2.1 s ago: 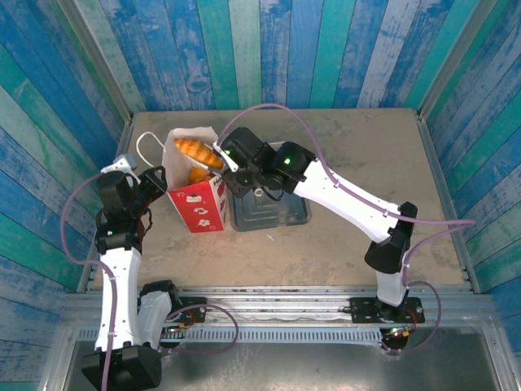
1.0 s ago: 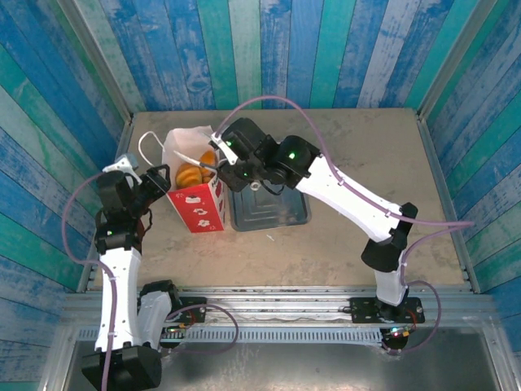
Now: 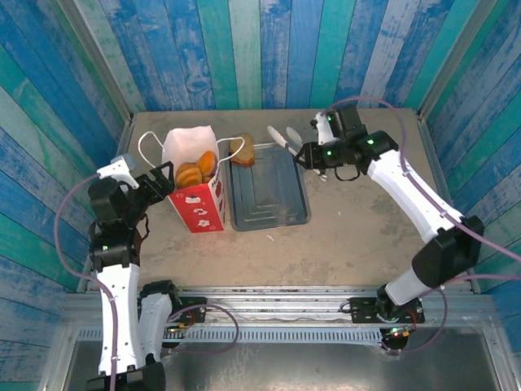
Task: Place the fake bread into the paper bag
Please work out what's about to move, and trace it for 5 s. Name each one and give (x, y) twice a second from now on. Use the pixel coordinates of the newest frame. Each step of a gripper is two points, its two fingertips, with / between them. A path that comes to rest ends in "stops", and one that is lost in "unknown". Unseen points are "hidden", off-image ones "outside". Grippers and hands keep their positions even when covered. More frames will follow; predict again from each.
fake bread slice: (242, 151) (242, 151) (242, 151) (241, 150) (241, 150) (240, 149) (251, 140) (264, 129) (277, 118) (249, 122) (211, 130)
white-tipped metal tongs: (296, 151) (280, 157) (272, 157) (270, 158) (268, 159) (266, 159) (277, 156) (292, 152) (307, 148) (284, 151) (252, 155)
robot's left gripper: (148, 175)/(171, 164) (150, 177)/(175, 167) (150, 176)/(175, 166) (150, 175)/(175, 164) (151, 174)/(175, 164) (150, 175)/(175, 164) (148, 177)/(172, 166) (139, 178)/(164, 165) (145, 181)/(169, 168) (157, 173)/(177, 162) (157, 170)/(170, 162)
robot's right gripper: (296, 159)/(309, 158) (279, 165)/(289, 166) (272, 163)/(282, 164) (269, 165)/(278, 166) (268, 164)/(277, 164) (266, 166)/(273, 166) (271, 167)/(276, 167) (286, 162)/(291, 162) (306, 156)/(312, 156) (299, 150)/(305, 148) (247, 157)/(254, 152)

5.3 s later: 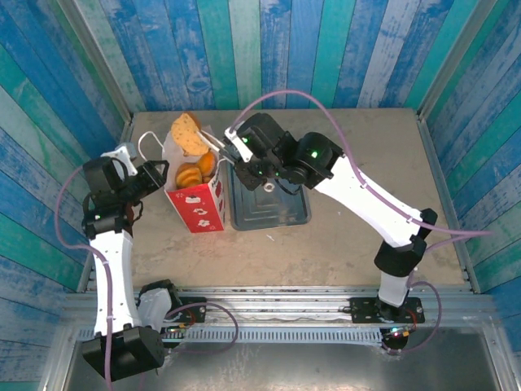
fake bread slice: (189, 134) (187, 152) (194, 161) (202, 166) (204, 173) stops
white-tipped metal tongs: (232, 158) (227, 169) (225, 169) (224, 162) (236, 153) (269, 169) (303, 184) (292, 200) (289, 206) (291, 211) (292, 212)
robot's left gripper: (157, 169)/(167, 163) (159, 171)/(166, 167) (161, 172)/(165, 170) (162, 171)/(165, 169) (156, 171)/(168, 164) (130, 164)/(155, 153) (110, 173)/(138, 159) (114, 177)/(141, 162) stops
robot's right gripper: (236, 169)/(242, 163) (230, 180)/(236, 174) (228, 180)/(236, 172) (226, 175)/(235, 166) (237, 159)/(246, 150) (294, 155)/(305, 149) (305, 195)/(315, 190) (289, 205)/(297, 200) (287, 216)/(298, 209) (288, 223)/(306, 213) (292, 216)/(314, 204)

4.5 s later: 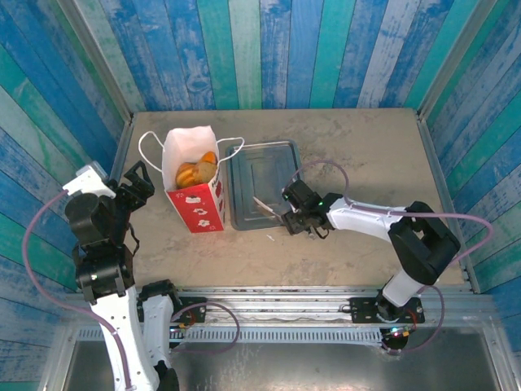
fake croissant: (206, 165) (206, 165) (206, 165) (206, 165) (206, 165) (207, 165) (208, 164) (209, 163) (212, 162) (215, 161) (217, 160)
fake bread slice: (204, 173) (204, 173) (204, 173) (204, 173) (204, 173) (205, 173) (208, 172) (211, 171) (215, 170) (218, 169) (221, 169)
round ridged fake bun: (188, 176) (188, 176) (188, 176) (188, 176) (188, 176) (189, 175) (191, 175) (193, 175) (197, 174) (200, 172) (202, 171)
red paper bag: (195, 179) (195, 179) (195, 179) (195, 179) (195, 179) (196, 179) (198, 179) (201, 179) (204, 177) (208, 176) (210, 175)
robot's left gripper: (115, 179)/(141, 163) (114, 176)/(140, 160) (101, 159)/(127, 139) (92, 160)/(113, 138) (119, 182)/(139, 164) (138, 191)/(161, 177) (145, 184)/(170, 175) (151, 184)/(177, 178) (161, 173)/(188, 170) stops
robot's right gripper: (288, 223)/(306, 213) (292, 215)/(315, 204) (337, 172)/(369, 168) (371, 179)/(404, 181) (368, 184)/(398, 188) (359, 176)/(389, 177) (354, 176)/(383, 174) stops

